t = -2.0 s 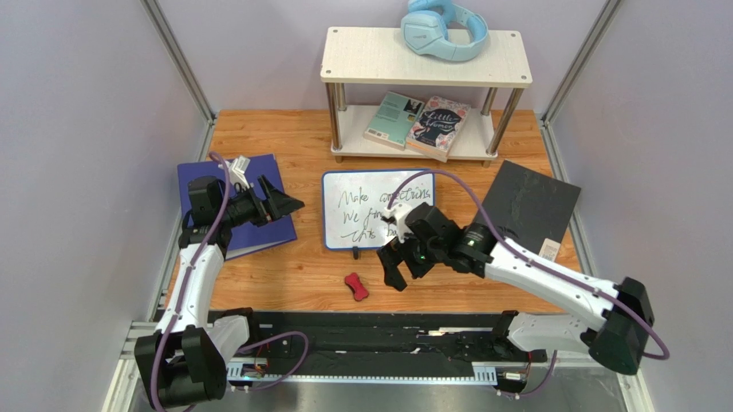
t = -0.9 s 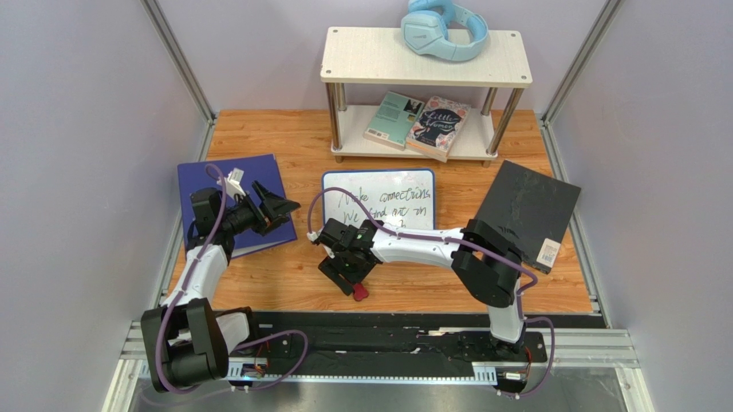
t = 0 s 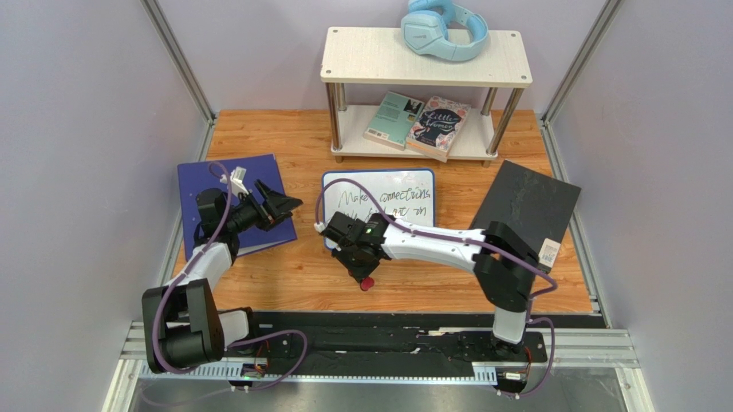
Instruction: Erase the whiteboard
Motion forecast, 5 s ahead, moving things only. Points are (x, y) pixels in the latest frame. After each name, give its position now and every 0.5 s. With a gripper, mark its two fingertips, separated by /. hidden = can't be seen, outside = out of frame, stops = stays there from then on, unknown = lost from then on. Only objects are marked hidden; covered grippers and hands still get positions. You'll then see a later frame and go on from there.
red eraser: (363, 277) (396, 197) (398, 196) (410, 198) (421, 195) (397, 196) hidden (386, 181) hidden hidden hidden
robot's left gripper: (292, 213)/(301, 202) (319, 203)/(329, 194) (330, 195)/(335, 188) (337, 186)/(339, 184) stops
robot's right gripper: (359, 277)/(363, 273) (393, 197)/(397, 196) (395, 197)/(399, 196) (409, 198)/(413, 197) (420, 193)/(425, 193) (396, 194)/(401, 193) (343, 199)/(348, 197) (383, 180)/(388, 179) (341, 197)/(346, 195) (341, 200)/(346, 199) (343, 214)/(348, 213)

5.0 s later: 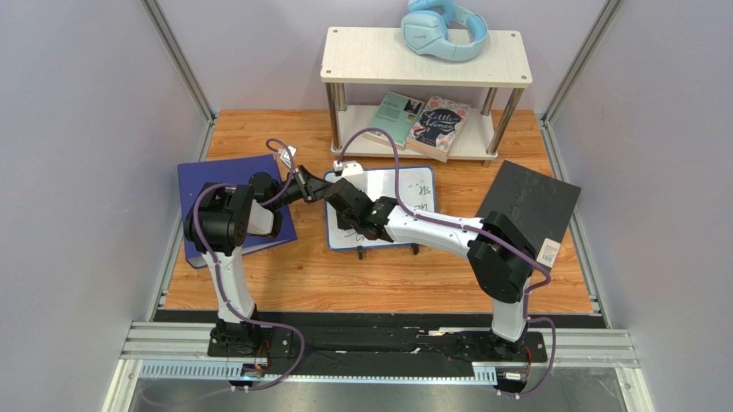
red eraser: hidden hidden (378, 217) (392, 206) hidden (337, 218) (351, 206) (391, 179) (414, 176) (422, 182) (427, 189)
robot's right gripper: (343, 216)/(348, 214) (348, 221)/(353, 221) (384, 209)/(389, 209) (389, 204)/(393, 204) (367, 210)/(372, 207) (333, 220)/(337, 217) (354, 202)/(358, 200) (394, 176)/(398, 176) (417, 176)/(421, 177) (422, 182)/(427, 183) (426, 190)/(431, 191)

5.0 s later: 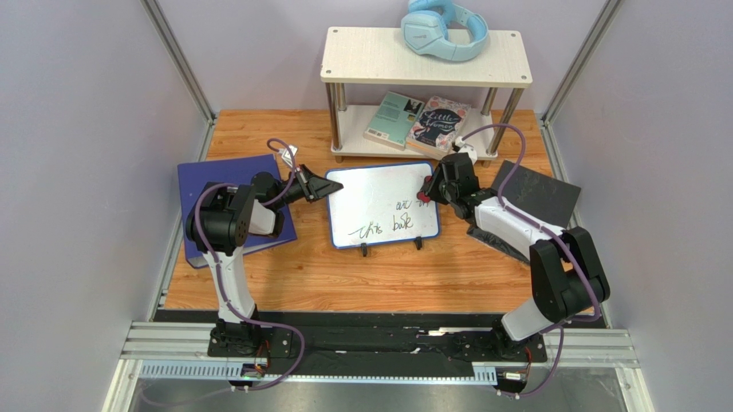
red eraser: (427, 190) (426, 192) (422, 202) (409, 213) (403, 223) (410, 230) (411, 230) (415, 231) hidden hidden (367, 244)
robot's right gripper: (427, 190)/(431, 192) (424, 195)/(428, 196) (423, 202)/(428, 203) (404, 213)/(408, 213) (392, 224)/(396, 224) (410, 228)/(414, 229) (410, 228)/(414, 229) (411, 228)/(416, 229) (404, 230)/(408, 228) (398, 232)/(402, 229) (360, 246)/(364, 242)

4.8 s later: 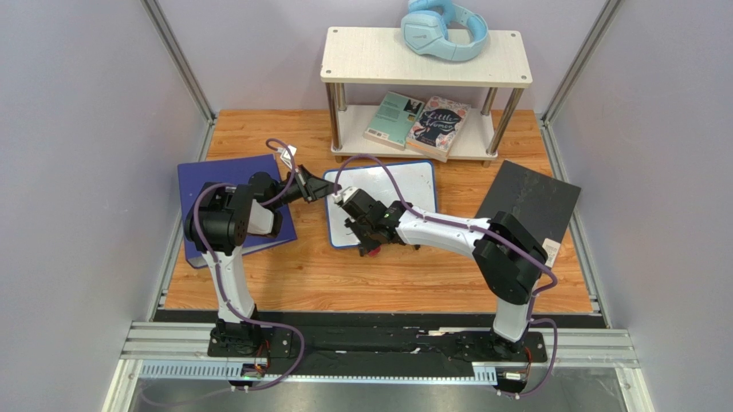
robot's right gripper: (367, 243)/(371, 240) (362, 243)/(365, 239) (364, 220)/(368, 217) (364, 208)/(369, 205) (345, 219)/(349, 216) (348, 218)/(353, 216) (368, 206)/(373, 204) (377, 203)/(382, 202) (384, 217)/(389, 215) (423, 181)/(428, 181) (433, 158)/(439, 158)

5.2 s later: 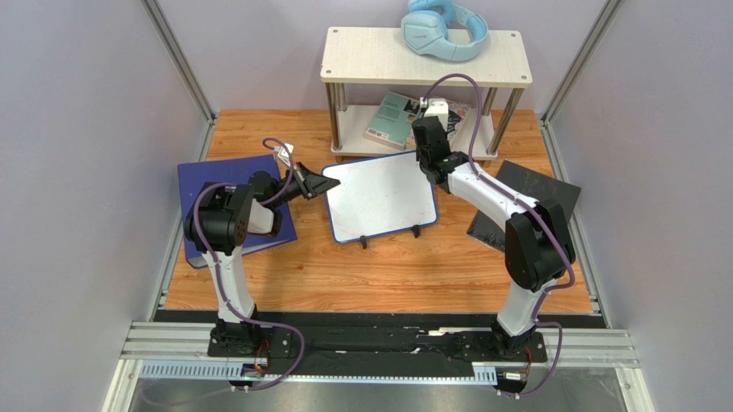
robot's left gripper: (340, 182)/(340, 182) (340, 182)/(340, 182) (340, 182)/(340, 182) (340, 182)/(340, 182) (340, 182)/(340, 182) (342, 186)/(342, 186) (342, 190)/(343, 190) (320, 173)/(336, 179) (292, 167)/(316, 171) (282, 175)/(309, 176) (283, 174)/(310, 178)
robot's right gripper: (429, 146)/(434, 146) (420, 147)/(425, 147) (424, 165)/(429, 165) (431, 193)/(436, 193) (425, 221)/(429, 221) (429, 231)/(439, 232) (427, 250)/(453, 251) (412, 249)/(420, 247) (373, 253)/(373, 253) (350, 241)/(351, 241) (375, 228)/(408, 211)

